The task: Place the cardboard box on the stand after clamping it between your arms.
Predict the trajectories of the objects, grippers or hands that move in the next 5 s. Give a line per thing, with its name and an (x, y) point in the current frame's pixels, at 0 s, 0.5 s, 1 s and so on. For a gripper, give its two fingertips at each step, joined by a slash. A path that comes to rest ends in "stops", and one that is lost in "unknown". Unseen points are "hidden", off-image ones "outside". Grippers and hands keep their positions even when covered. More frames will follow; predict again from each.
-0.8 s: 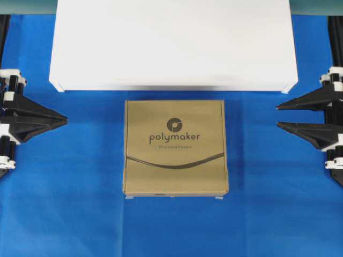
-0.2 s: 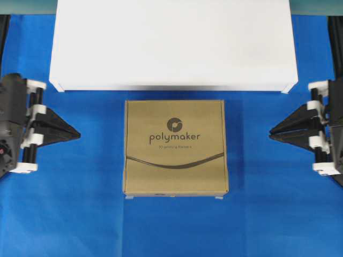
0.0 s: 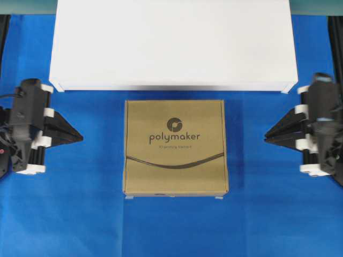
brown cardboard box: (175, 148) (175, 148) (175, 148) (175, 148) (175, 148) (174, 146) (173, 138) (177, 130) (175, 109) (174, 83) (177, 66)
robot's left gripper: (85, 135)/(84, 139) (95, 131)/(93, 151) (107, 130)/(105, 163) (123, 126)/(123, 158) (132, 126)/(131, 157) (134, 123)/(135, 155) (131, 108)/(131, 145) (132, 97)/(131, 138) (133, 79)/(134, 118) (134, 55)/(137, 92) (137, 33)/(142, 68)
robot's right gripper: (265, 137)/(265, 137) (254, 153)/(255, 131) (250, 162)/(252, 128) (228, 163)/(231, 131) (215, 162)/(218, 130) (214, 162)/(216, 130) (220, 153)/(222, 116) (227, 148)/(229, 107) (222, 125)/(225, 86) (217, 99)/(222, 62) (216, 75)/(221, 40)

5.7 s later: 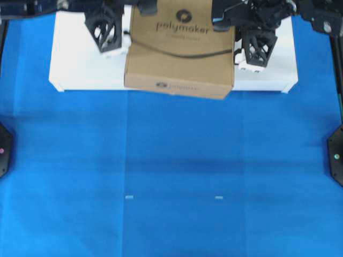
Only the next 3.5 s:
brown cardboard box: (181, 46) (182, 39) (182, 35) (181, 32) (180, 29) (181, 29) stops
robot's left gripper: (144, 8)/(151, 43) outside/(162, 16) (145, 3)/(153, 37) (144, 4)/(152, 37) (138, 2)/(147, 34) (133, 1)/(143, 32) (127, 2)/(137, 33) (94, 1)/(107, 33)
robot's right gripper: (219, 63)/(223, 31) (221, 58)/(227, 28) (217, 46)/(222, 14) (216, 45)/(221, 13) (221, 35)/(228, 4) (226, 38)/(234, 8) (231, 29)/outside (256, 34)/(271, 4)

